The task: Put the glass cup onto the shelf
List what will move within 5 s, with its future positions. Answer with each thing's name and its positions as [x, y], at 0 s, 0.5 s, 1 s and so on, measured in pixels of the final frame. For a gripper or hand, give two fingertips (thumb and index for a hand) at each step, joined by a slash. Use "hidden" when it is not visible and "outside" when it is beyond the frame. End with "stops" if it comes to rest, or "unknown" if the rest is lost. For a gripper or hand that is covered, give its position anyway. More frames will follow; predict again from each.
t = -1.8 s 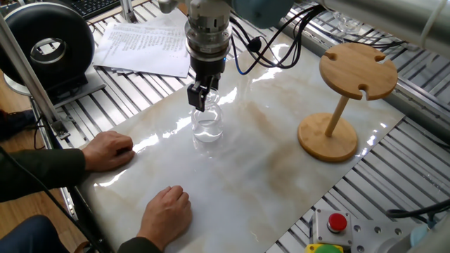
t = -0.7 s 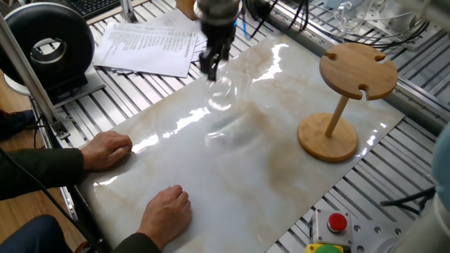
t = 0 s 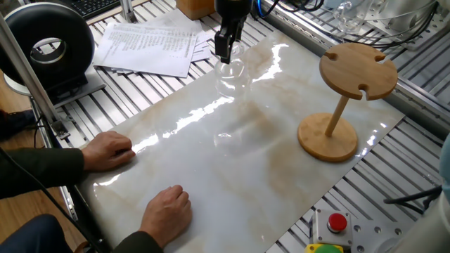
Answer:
clear stemmed glass cup: [232, 74] [220, 67] [224, 69] [254, 60] [270, 55] [261, 53] [238, 53] [235, 53] [235, 53] [245, 53] [243, 58]
wooden glass rack: [343, 102] [343, 102] [343, 102] [343, 102] [343, 102] [340, 100] [321, 103] [288, 115] [261, 123] [226, 120] [223, 117]
hand on the left: [134, 153]/[131, 147] [134, 153]/[131, 147] [134, 153]/[131, 147] [151, 169]/[153, 154] [206, 166]/[207, 157] [212, 172]/[213, 164] [211, 173]/[213, 166] [211, 173]/[213, 166] [209, 172]/[210, 165] [199, 173]/[200, 159] [196, 169]/[196, 155]
hand on the right: [169, 188]/[180, 188] [169, 188]/[180, 188] [224, 149]/[232, 152] [181, 175]/[190, 170] [224, 156]/[240, 156] [306, 114]/[324, 119] [317, 104]/[326, 104] [283, 118]/[294, 120] [255, 127]/[268, 129] [218, 124]/[232, 124] [217, 121]/[229, 121]
gripper: [230, 55]/[230, 55] [220, 50]/[220, 50] [226, 50]/[226, 50] [251, 42]/[251, 41] [273, 35]/[273, 35] [258, 38]/[258, 38] [234, 37]/[234, 37] [230, 36]/[230, 36] [236, 36]/[237, 35] [246, 36]/[246, 36] [243, 41]/[243, 41]

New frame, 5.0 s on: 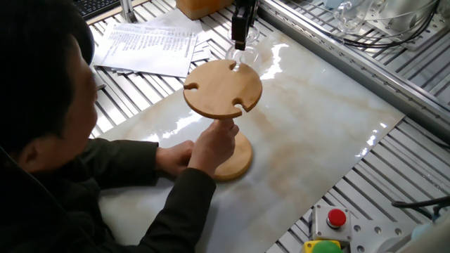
clear stemmed glass cup: [243, 58] [241, 62] [239, 65] [239, 69] [238, 73] [237, 75] [234, 79] [232, 82] stops
hand on the right: [217, 121]/[229, 121] [216, 120]/[229, 120] [215, 119]/[229, 119] [215, 119]/[229, 119] [215, 119]/[229, 119] [215, 119]/[229, 119] [215, 119]/[229, 119] [216, 119]/[228, 121] [215, 126]/[227, 128] [215, 131]/[227, 132] [215, 130]/[227, 132]
gripper: [243, 41]/[243, 41] [237, 45]/[238, 45] [236, 49]/[236, 49] [236, 55]/[236, 54] [237, 58]/[237, 57] [236, 60]/[236, 59] [231, 65]/[232, 64] [228, 69]/[232, 64] [223, 72]/[235, 58] [218, 74]/[233, 55] [215, 74]/[232, 53]

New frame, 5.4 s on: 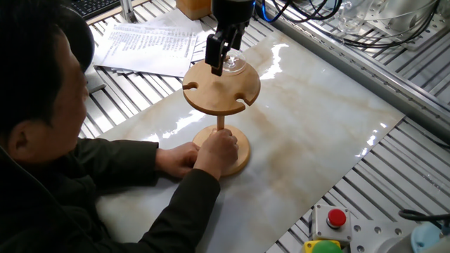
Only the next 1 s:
gripper: [214, 73]/[232, 51] [235, 50]/[235, 50] [266, 28]/[266, 28]

